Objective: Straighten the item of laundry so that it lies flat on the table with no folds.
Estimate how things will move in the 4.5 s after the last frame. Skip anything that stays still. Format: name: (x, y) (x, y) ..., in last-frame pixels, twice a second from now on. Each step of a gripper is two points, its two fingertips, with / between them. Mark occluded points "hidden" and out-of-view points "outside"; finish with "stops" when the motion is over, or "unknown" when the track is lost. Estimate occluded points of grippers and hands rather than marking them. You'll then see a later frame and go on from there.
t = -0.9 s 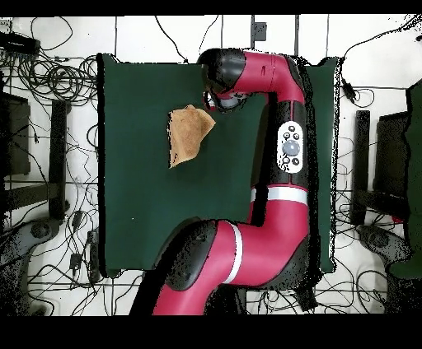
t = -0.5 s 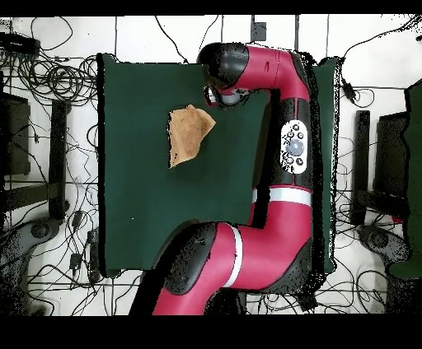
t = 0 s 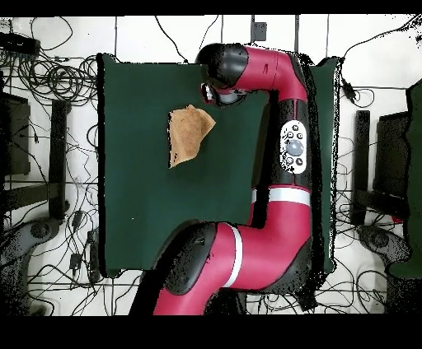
gripper: (213, 101)/(226, 99) (211, 102)/(224, 100) (210, 105)/(223, 103) (206, 115)/(218, 113) (206, 116)/(218, 113) (205, 116)/(217, 114) (201, 117)/(213, 116) (201, 117)/(213, 115) (205, 119)/(218, 117) (203, 120)/(216, 118)

